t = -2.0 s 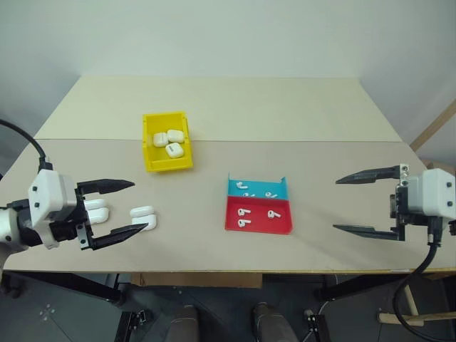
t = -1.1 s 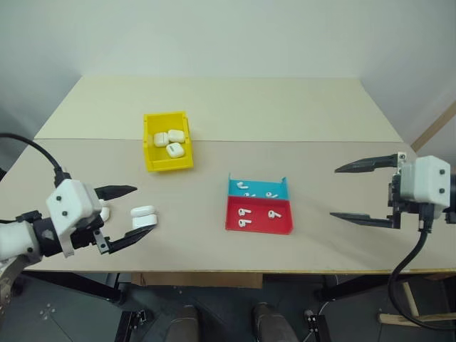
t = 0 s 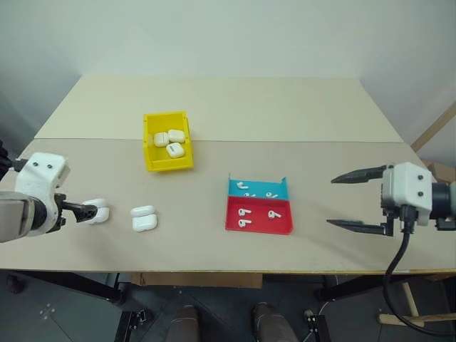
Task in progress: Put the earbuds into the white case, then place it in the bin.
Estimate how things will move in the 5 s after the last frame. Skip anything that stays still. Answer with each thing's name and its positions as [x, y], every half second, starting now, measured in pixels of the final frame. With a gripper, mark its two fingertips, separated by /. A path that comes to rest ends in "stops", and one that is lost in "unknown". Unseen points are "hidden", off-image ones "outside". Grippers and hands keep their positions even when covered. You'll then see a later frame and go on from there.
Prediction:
white earbud charging case: [96, 211] [96, 211] [96, 211] [99, 210] [103, 209] [112, 191] [136, 150] [190, 173] [200, 205] [199, 224] [199, 230]
left gripper: [66, 199]/[97, 209] [74, 206]/[103, 217] [84, 207]/[112, 217] [89, 208]/[114, 216] [93, 208]/[117, 214] [102, 191]/[126, 199] [125, 152]/[152, 164] [182, 168]/[205, 190] [192, 196]/[214, 222] [191, 211]/[214, 241] [191, 216]/[214, 247]
right gripper: [331, 182]/[326, 220] [331, 191]/[326, 229] [332, 188]/[326, 226] [333, 190]/[327, 227] [334, 192]/[328, 229] [335, 188]/[328, 225] [335, 176]/[325, 214] [307, 171]/[303, 211] [279, 190]/[280, 226] [271, 206]/[269, 231] [274, 209]/[272, 226]

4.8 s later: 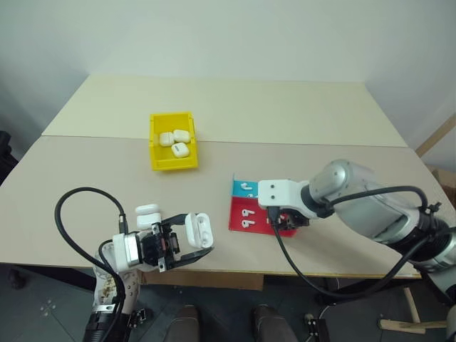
white earbud charging case: [199, 230] [199, 230] [199, 230] [199, 229] [199, 229] [200, 229] [201, 229] [203, 223] [214, 197] [224, 170] [229, 183]
white earbud: [276, 216] [276, 216] [276, 216] [276, 216] [275, 215] [274, 214] [274, 214] [273, 207] [270, 167] [266, 128] [264, 139]
left gripper: [191, 217]/[214, 247] [191, 216]/[214, 247] [192, 216]/[214, 247] [192, 215]/[214, 247] [192, 215]/[214, 246] [192, 214]/[215, 245] [193, 214]/[215, 245] [196, 209]/[217, 239] [206, 186]/[228, 218] [217, 162]/[239, 196] [221, 173]/[244, 209]
right gripper: [274, 209]/[272, 227] [274, 209]/[272, 225] [274, 210]/[272, 222] [274, 210]/[272, 221] [273, 211]/[272, 220] [272, 212]/[271, 218] [272, 212]/[271, 218] [271, 204]/[270, 210] [270, 162]/[265, 173] [268, 120]/[259, 135] [263, 130]/[257, 148]

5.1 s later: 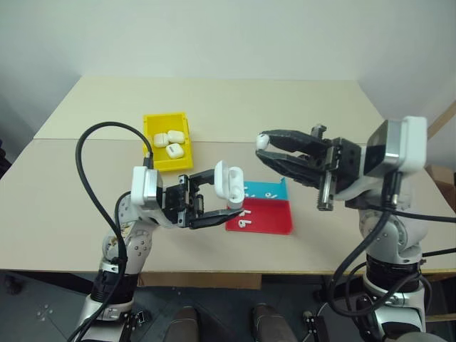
white earbud charging case: [229, 184] [232, 184] [233, 185] [234, 185] [224, 189] [213, 194] [198, 204] [195, 214] [191, 224] [193, 224] [194, 223]
white earbud: [262, 143] [249, 157] [241, 168] [240, 170] [230, 176] [218, 184] [203, 195] [198, 205] [194, 214] [196, 214] [197, 213]
left gripper: [222, 174]/[244, 210] [224, 173]/[246, 211] [224, 172]/[247, 212] [225, 173]/[247, 212] [216, 177]/[238, 215] [205, 182]/[225, 218] [191, 192]/[211, 226] [187, 203]/[207, 234] [182, 213]/[204, 242] [184, 212]/[206, 241] [186, 211]/[207, 240]
right gripper: [261, 134]/[256, 152] [248, 148]/[243, 167] [240, 159]/[236, 177] [240, 160]/[236, 178] [252, 150]/[246, 175] [266, 137]/[259, 171] [268, 139]/[261, 165] [254, 160]/[250, 177] [240, 181]/[239, 190] stops

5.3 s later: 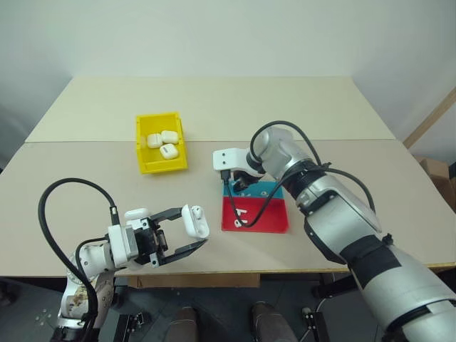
white earbud charging case: [195, 222] [196, 223] [197, 224] [198, 212] [207, 191] [228, 183] [238, 179] [241, 179] stops
white earbud: [198, 212] [199, 213] [200, 214] [201, 202] [210, 182] [232, 173] [243, 169] [246, 169] stops
white earbud: hidden hidden hidden hidden hidden [286, 134] [271, 158] [259, 174] [250, 179] [249, 183] [248, 186]
left gripper: [187, 211]/[208, 239] [187, 211]/[208, 240] [188, 212]/[209, 241] [189, 201]/[211, 230] [198, 182]/[222, 211] [219, 173]/[242, 207] [230, 169]/[252, 205] [233, 168]/[254, 205] stops
right gripper: [236, 182]/[234, 190] [235, 182]/[234, 189] [235, 183]/[234, 189] [241, 162]/[239, 168] [259, 130]/[254, 138] [285, 126]/[276, 139] [274, 149]/[266, 164] [262, 164]/[254, 180] [251, 169]/[246, 185] [247, 172]/[244, 190] [246, 175]/[244, 194]

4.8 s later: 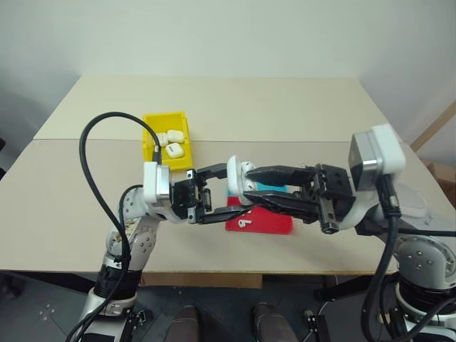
white earbud charging case: [242, 180] [242, 180] [241, 178] [244, 183] [245, 184] [245, 185] [232, 150] [189, 106] [170, 137] hidden [160, 151]
left gripper: [234, 168]/[255, 206] [234, 168]/[254, 205] [235, 168]/[251, 199] [238, 172]/[251, 201] [237, 172]/[251, 200] [239, 171]/[250, 200] [222, 143]/[241, 168] [175, 102]/[204, 112] [156, 128]/[189, 129] [159, 117]/[199, 120] [170, 170]/[191, 194]
right gripper: [245, 174]/[243, 193] [252, 167]/[249, 185] [261, 136]/[260, 147] [224, 162]/[224, 166] [220, 175]/[219, 178] [235, 170]/[235, 173] [252, 108]/[252, 113] [270, 129]/[270, 133] [271, 140]/[271, 143] [278, 155]/[278, 158] [313, 186]/[312, 189]

